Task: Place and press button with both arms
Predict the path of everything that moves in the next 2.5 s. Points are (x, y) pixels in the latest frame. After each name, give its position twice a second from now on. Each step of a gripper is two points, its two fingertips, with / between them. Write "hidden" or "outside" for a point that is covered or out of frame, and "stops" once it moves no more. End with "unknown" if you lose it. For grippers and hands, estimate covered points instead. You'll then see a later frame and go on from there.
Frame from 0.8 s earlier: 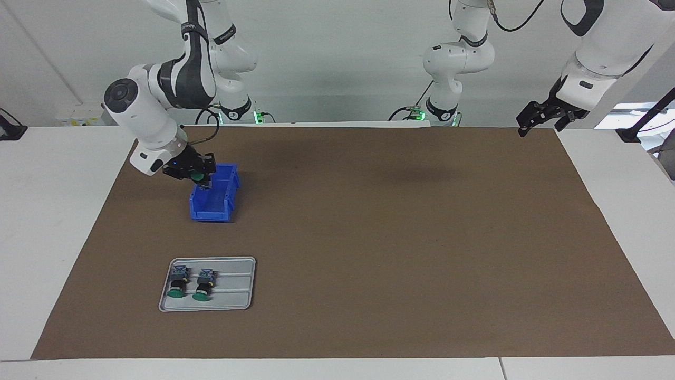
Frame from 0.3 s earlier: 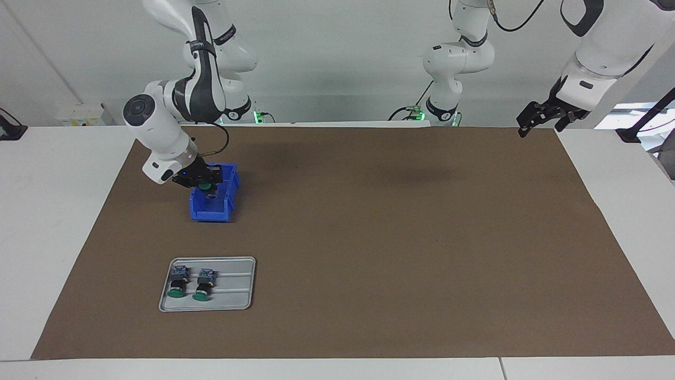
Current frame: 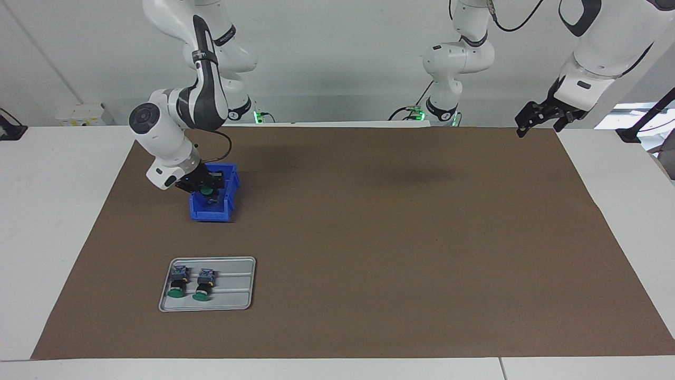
robot's right gripper: (207, 195)/(218, 193) (211, 197)/(222, 195) (209, 196)/(222, 194) (197, 191)/(223, 187) (176, 170)/(209, 164) (123, 126)/(163, 122)

